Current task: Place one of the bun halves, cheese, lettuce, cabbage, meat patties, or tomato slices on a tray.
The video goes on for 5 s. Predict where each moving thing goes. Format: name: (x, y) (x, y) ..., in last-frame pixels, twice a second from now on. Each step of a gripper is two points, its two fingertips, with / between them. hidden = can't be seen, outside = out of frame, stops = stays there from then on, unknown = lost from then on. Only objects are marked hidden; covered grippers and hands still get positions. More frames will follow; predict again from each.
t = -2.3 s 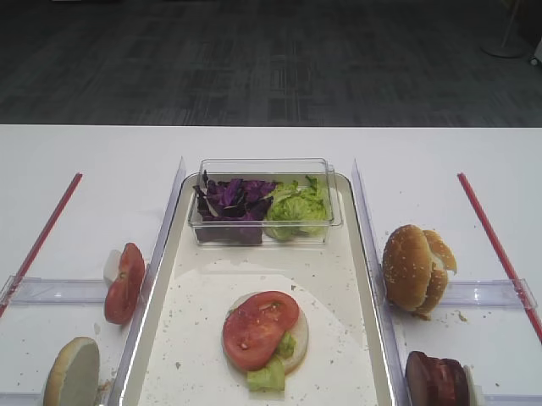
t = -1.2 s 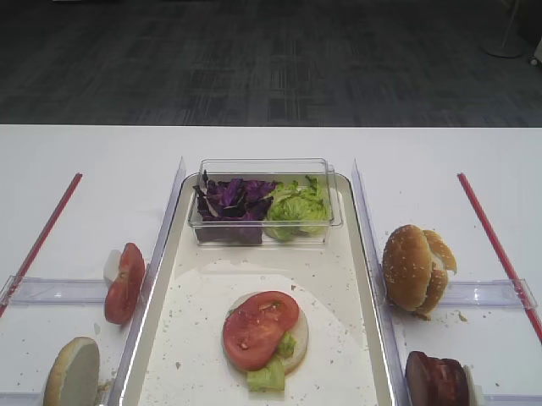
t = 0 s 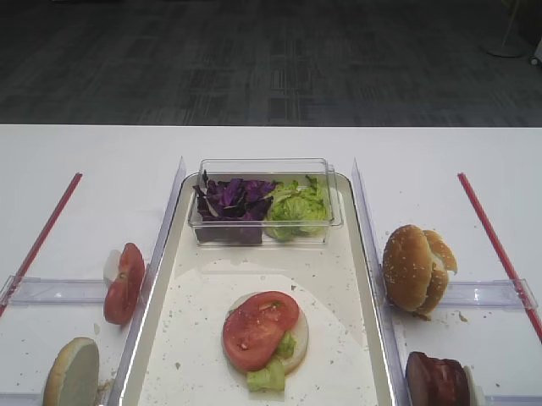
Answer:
robot's right gripper: outside outside outside (540, 351)/outside (466, 363)/(535, 362) (413, 374)/(484, 372) (357, 386)/(427, 379) (351, 387)/(416, 381) (349, 394)/(412, 387) (388, 394)/(417, 389) (403, 393)/(416, 391)

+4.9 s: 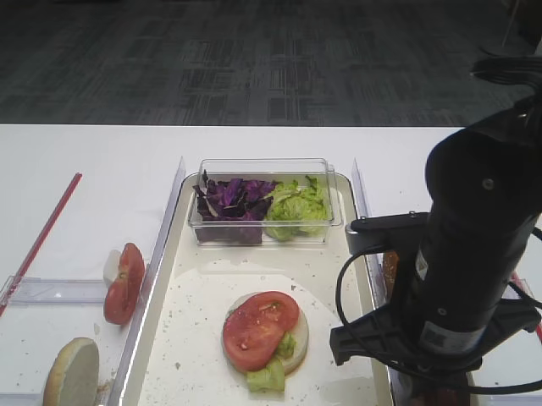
round reddish meat patty slice: (418, 387) (418, 373) (418, 352) (414, 343) (406, 325) (408, 304) (407, 285) (445, 280) (341, 263) (275, 242) (261, 264)
robot's right gripper: (403, 393)/(416, 391) (401, 380)/(413, 378) (400, 347)/(413, 345) (391, 329)/(403, 327) (387, 321)/(400, 319) (391, 302)/(403, 301) (389, 282)/(401, 280) (441, 277)/(453, 276) (332, 260)/(342, 261) (256, 226)/(266, 230) (252, 256)/(262, 260)

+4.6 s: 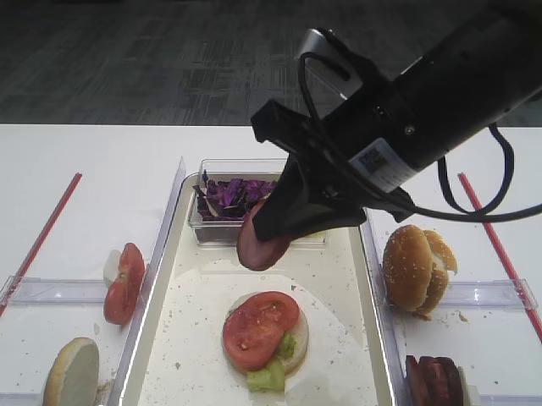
round reddish meat patty slice: (264, 238) (260, 271) (255, 296) (255, 311) (255, 315) (259, 319) (265, 323) (268, 325) stops
robot's right gripper: (256, 227)/(265, 231) (252, 263)/(261, 266) (246, 289)/(254, 292) (245, 305)/(253, 308) (245, 307)/(254, 310) (227, 301)/(272, 317) (234, 310)/(281, 323) (240, 315)/(288, 327) (246, 317)/(293, 328) (243, 275)/(291, 284) (239, 243)/(288, 253)

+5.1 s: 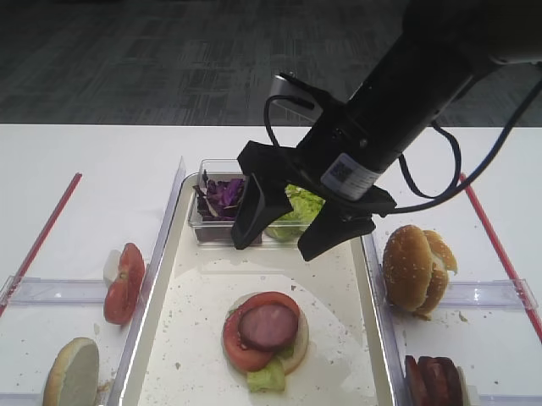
robot's right gripper: (241, 240)/(291, 250) (260, 250)/(311, 256) (307, 262)/(359, 260) (316, 246)/(368, 243) (363, 246)/(417, 235) (369, 243)/(425, 233) (481, 219)/(540, 218) (519, 214)/outside (540, 240)/outside outside outside

